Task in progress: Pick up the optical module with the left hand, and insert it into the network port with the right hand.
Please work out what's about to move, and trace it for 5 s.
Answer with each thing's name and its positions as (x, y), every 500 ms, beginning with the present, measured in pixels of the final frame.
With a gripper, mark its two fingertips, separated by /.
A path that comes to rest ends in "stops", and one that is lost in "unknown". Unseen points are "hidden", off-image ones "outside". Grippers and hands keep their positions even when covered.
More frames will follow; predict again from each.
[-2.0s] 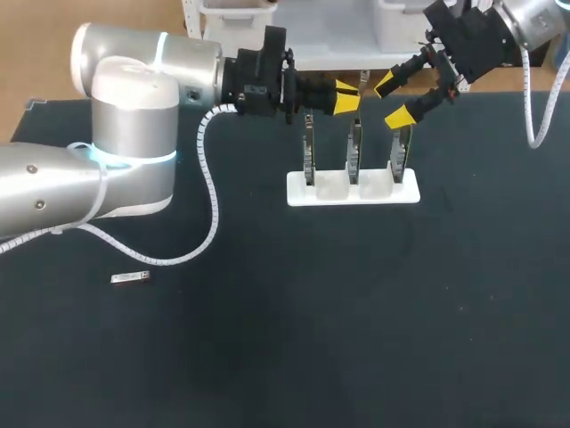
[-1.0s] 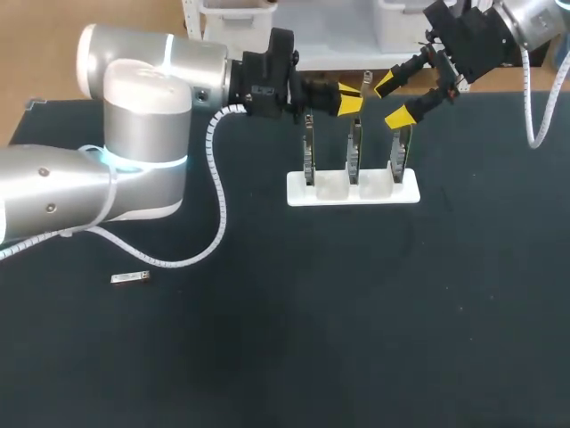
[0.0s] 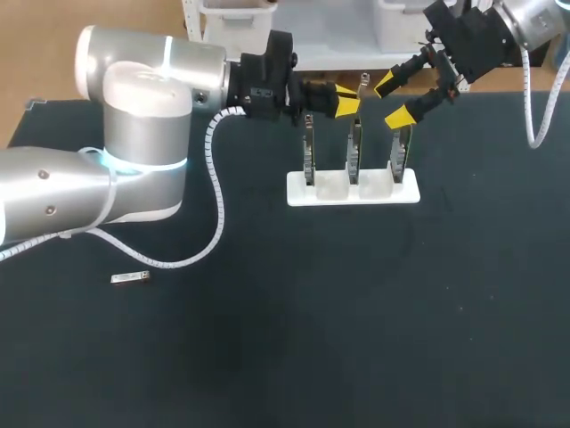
robot's right gripper: (388, 122)/(378, 94) (388, 122)/(378, 94) (388, 122)/(378, 94) (388, 122)/(378, 94) (388, 121)/(378, 93) (384, 108)/(378, 78) (370, 110)/(365, 79) (369, 104)/(363, 72) (369, 101)/(362, 69) stops

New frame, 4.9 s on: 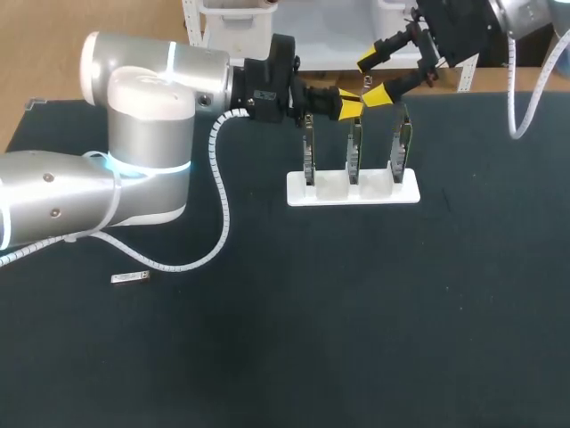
robot's left gripper: (358, 103)/(360, 107) (358, 103)/(360, 107) (358, 103)/(360, 107) (357, 102)/(358, 106) (358, 101)/(360, 108) (355, 92)/(363, 120) (342, 83)/(350, 116) (325, 85)/(336, 118) (325, 90)/(336, 126) (330, 91)/(339, 128) (333, 94)/(342, 129)
robot's right gripper: (366, 99)/(360, 68) (366, 98)/(360, 67) (365, 96)/(359, 68) (363, 85)/(362, 80) stops

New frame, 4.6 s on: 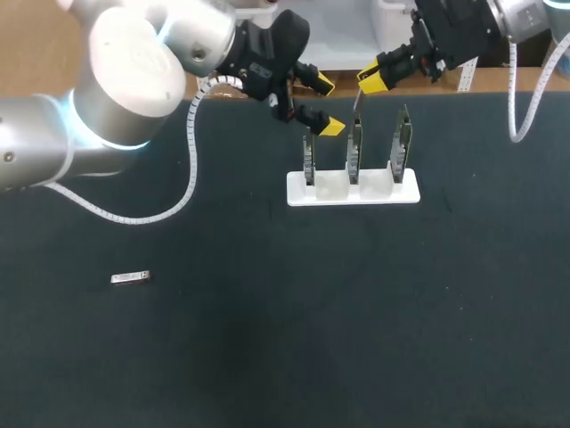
robot's right gripper: (362, 86)/(361, 81) (364, 86)/(363, 81) (365, 86)/(364, 81) (365, 86)/(364, 81) (367, 89)/(366, 84) (363, 86)/(362, 82) (355, 89)/(354, 85) (357, 94)/(356, 89) stops

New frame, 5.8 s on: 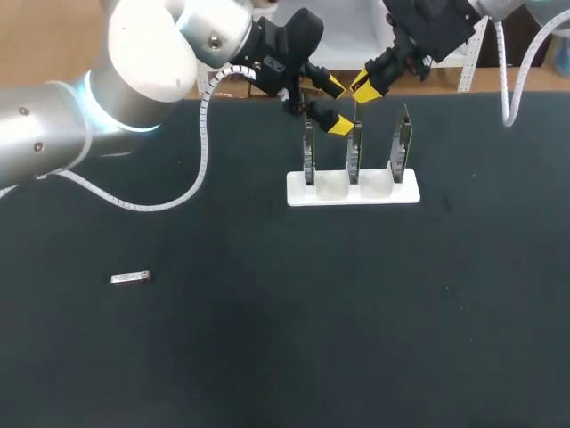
robot's right gripper: (357, 96)/(355, 91) (357, 98)/(356, 93) (357, 98)/(356, 93) (355, 99)/(354, 94) (357, 99)/(356, 94) (356, 99)/(355, 94) (356, 102)/(355, 97) (358, 104)/(357, 99) (357, 107)/(356, 102) (355, 108)/(354, 95) (382, 106)/(378, 74)

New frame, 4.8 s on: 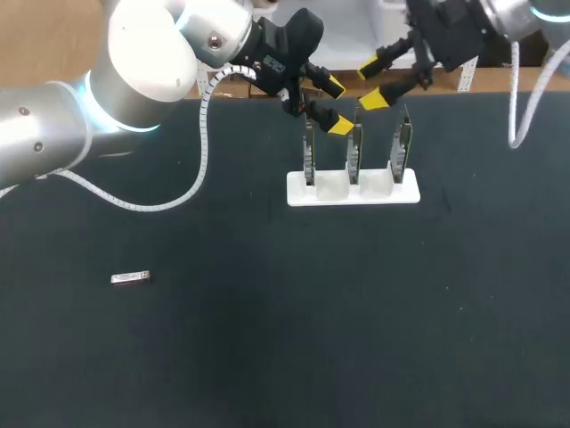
silver optical module: (358, 112) (358, 112) (358, 112) (358, 112) (358, 113) (358, 113) (358, 114) (357, 119) (357, 122) stops
robot's right gripper: (364, 102)/(363, 75) (395, 101)/(391, 69) (383, 88)/(383, 80) (366, 85)/(366, 84) (356, 89)/(356, 89) (355, 94)/(355, 94) (356, 101)/(356, 101) (354, 106)/(354, 106) (352, 108)/(351, 108) stops

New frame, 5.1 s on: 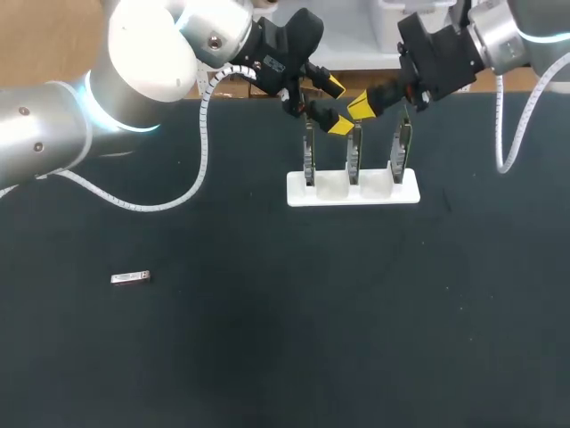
robot's left gripper: (341, 94)/(348, 127) (341, 94)/(348, 127) (341, 94)/(348, 127) (341, 94)/(348, 127) (341, 94)/(348, 127) (341, 94)/(348, 127) (341, 94)/(348, 127) (341, 94)/(348, 127) (341, 94)/(348, 127) (346, 87)/(353, 119) (309, 52)/(313, 91)
robot's right gripper: (352, 112)/(352, 112) (351, 113)/(351, 113) (352, 114)/(352, 113) (355, 88)/(355, 88) (405, 94)/(405, 94) (432, 97)/(432, 97) (436, 99)/(436, 99) (433, 98)/(432, 96) (435, 111)/(430, 87) stops

